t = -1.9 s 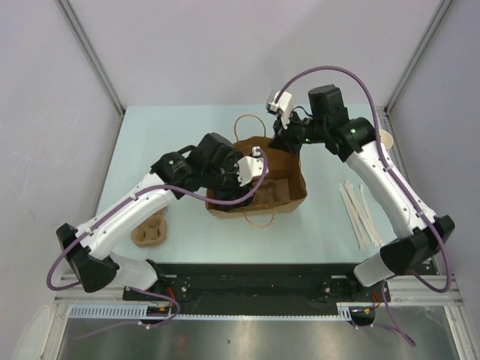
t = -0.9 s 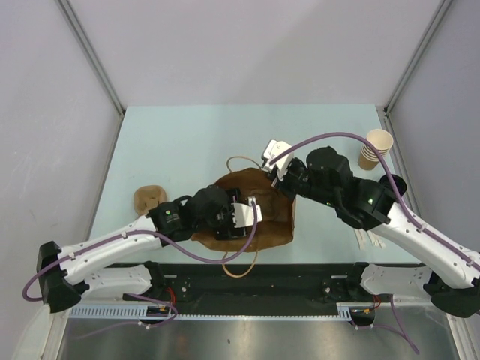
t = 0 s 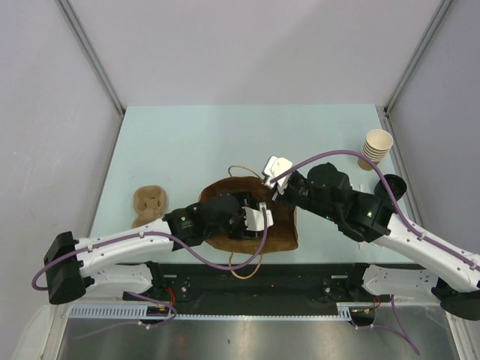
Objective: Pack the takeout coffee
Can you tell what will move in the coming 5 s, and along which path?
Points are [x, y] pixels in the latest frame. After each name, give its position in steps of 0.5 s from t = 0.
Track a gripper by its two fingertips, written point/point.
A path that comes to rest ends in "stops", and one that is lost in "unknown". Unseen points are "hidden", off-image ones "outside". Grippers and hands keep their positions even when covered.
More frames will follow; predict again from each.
brown paper bag: [250, 214] [250, 214] [250, 216] [249, 216] [248, 215] [247, 214] [246, 214] [246, 208] [249, 191] [252, 181] [252, 178]
robot's left gripper: [245, 199]/[250, 222] [252, 199]/[256, 222] [255, 198]/[259, 221] [258, 196]/[261, 219] [260, 195]/[263, 217] [261, 194]/[264, 216] [259, 196]/[261, 219] [257, 195]/[260, 217] [259, 190]/[262, 212] [260, 187]/[263, 208] [262, 186]/[265, 206]
robot's right gripper: [266, 182]/[266, 182] [265, 184]/[265, 184] [263, 186]/[263, 186] [264, 190]/[264, 190] [265, 190]/[265, 190] [265, 188]/[265, 188] [263, 189]/[263, 189] [266, 184]/[266, 184] [269, 170]/[269, 170] [272, 160]/[272, 160] [272, 155]/[272, 155]

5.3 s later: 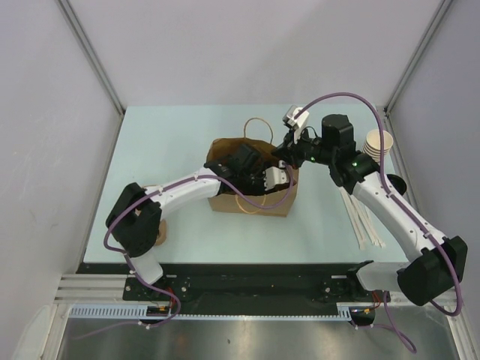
brown paper bag: [252, 177] [252, 177] [251, 176] [252, 176] [252, 177] [252, 177] [248, 175] [247, 170] stops
robot's left gripper: [262, 186]/[265, 206] [262, 184]/[265, 204] [256, 181]/[262, 205] [253, 175]/[259, 199] [251, 169]/[258, 195] [247, 154]/[258, 181] [228, 130]/[246, 155] [198, 114]/[222, 133] [162, 113]/[189, 123] [170, 127]/[195, 135] [171, 129]/[195, 137]
robot's right gripper: [272, 153]/[272, 153] [272, 151]/[272, 151] [271, 151]/[271, 151] [272, 153]/[272, 153] [272, 153]/[272, 153] [273, 151]/[273, 151] [268, 145]/[280, 129] [285, 132]/[305, 112] [350, 177]/[365, 170] [369, 195]/[374, 194] [366, 195]/[371, 194]

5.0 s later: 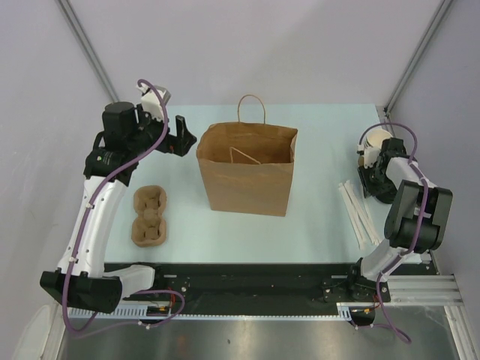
white wrapped straw: [369, 214] [370, 214] [372, 213] [384, 208] [369, 109] hidden hidden [248, 166] hidden hidden hidden
robot's left gripper: [171, 130]/[195, 138] [171, 131]/[195, 140] [171, 132]/[196, 140] [171, 132]/[196, 140] [172, 125]/[197, 134] [167, 124]/[192, 132] [164, 125]/[189, 133] [165, 130]/[190, 138] [154, 114]/[180, 122] [154, 155]/[175, 155] [150, 186]/[172, 188]
robot's right gripper: [365, 196]/[371, 194] [362, 198]/[367, 197] [363, 198]/[363, 198] [375, 179]/[375, 179] [370, 84]/[370, 84] [276, 45]/[276, 45] [233, 123]/[233, 123] [239, 147]/[249, 131] [295, 101]/[321, 86] [343, 148]/[370, 146] [343, 182]/[369, 183]

